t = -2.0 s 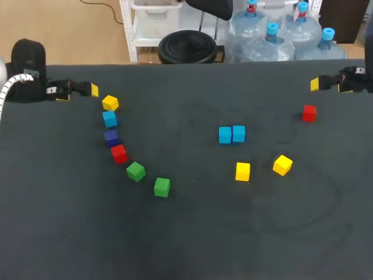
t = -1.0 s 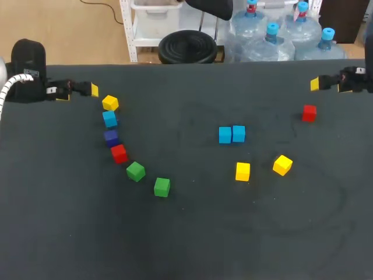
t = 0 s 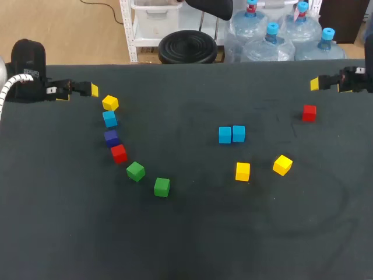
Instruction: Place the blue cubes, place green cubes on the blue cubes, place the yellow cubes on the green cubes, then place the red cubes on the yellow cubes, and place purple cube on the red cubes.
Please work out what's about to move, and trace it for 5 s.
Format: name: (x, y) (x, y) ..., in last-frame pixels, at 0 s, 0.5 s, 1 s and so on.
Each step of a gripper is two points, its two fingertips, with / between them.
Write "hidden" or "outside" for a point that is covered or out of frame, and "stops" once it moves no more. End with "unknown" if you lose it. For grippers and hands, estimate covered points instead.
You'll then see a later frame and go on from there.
robot's right gripper: (314, 88)/(339, 89) (314, 88)/(339, 89) (314, 88)/(339, 90) (314, 101)/(339, 97) (294, 128)/(312, 108) (270, 132)/(276, 104) (254, 138)/(251, 111) (246, 145)/(241, 120) (240, 146)/(236, 124) (241, 140)/(239, 129) (241, 139)/(239, 131)

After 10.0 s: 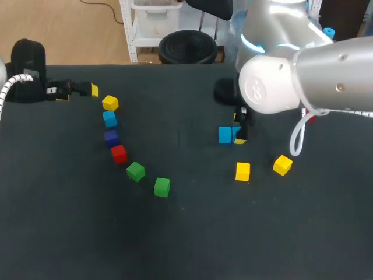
robot's left gripper: (68, 96)/(95, 93) (68, 96)/(95, 93) (68, 96)/(95, 93) (68, 96)/(95, 93) (68, 96)/(95, 93) (67, 96)/(94, 92) (70, 93)/(93, 103) (95, 91)/(110, 109) (107, 103)/(113, 125) (107, 103)/(112, 122) (95, 88)/(108, 106)
robot's right gripper: (240, 142)/(238, 124) (259, 96)/(267, 77) (283, 67)/(295, 50) (305, 63)/(319, 44) (304, 71)/(319, 51) stops

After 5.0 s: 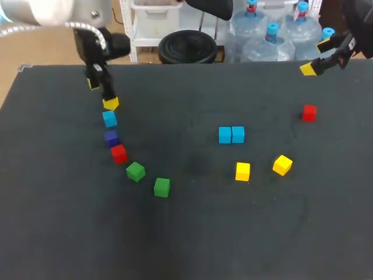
light blue cube: (110, 119) (110, 119) (111, 120) (115, 119) (120, 118) (125, 117) (156, 125) (186, 127) (198, 130) (204, 130) (208, 131)
robot's left gripper: (95, 88)/(108, 106) (98, 102)/(112, 121) (100, 109)/(114, 129) (105, 112)/(115, 127) (109, 117)/(113, 124) (120, 114)/(123, 121) (154, 117)/(154, 125) (184, 122)/(184, 131) (197, 126)/(197, 134) (203, 126)/(204, 133) (208, 127)/(208, 134)

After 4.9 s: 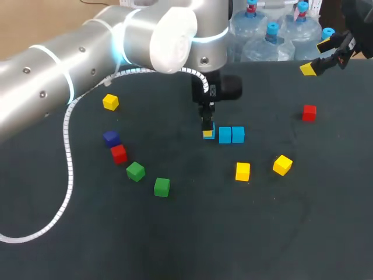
robot's left gripper: (207, 127)/(208, 134) (206, 130)/(206, 137) (206, 132)/(206, 139) (208, 131)/(208, 139) (211, 131)/(210, 139) (210, 130)/(209, 141) (210, 125)/(209, 147) (210, 131)/(209, 139) stops

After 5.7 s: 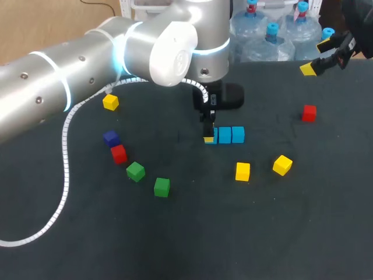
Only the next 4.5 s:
robot's left gripper: (210, 132)/(210, 140) (210, 132)/(210, 140) (209, 126)/(209, 147) (194, 107)/(198, 129) (164, 95)/(178, 116) (141, 101)/(155, 125) (129, 125)/(148, 147) (121, 144)/(145, 164) (123, 165)/(144, 180) (128, 167)/(140, 176)

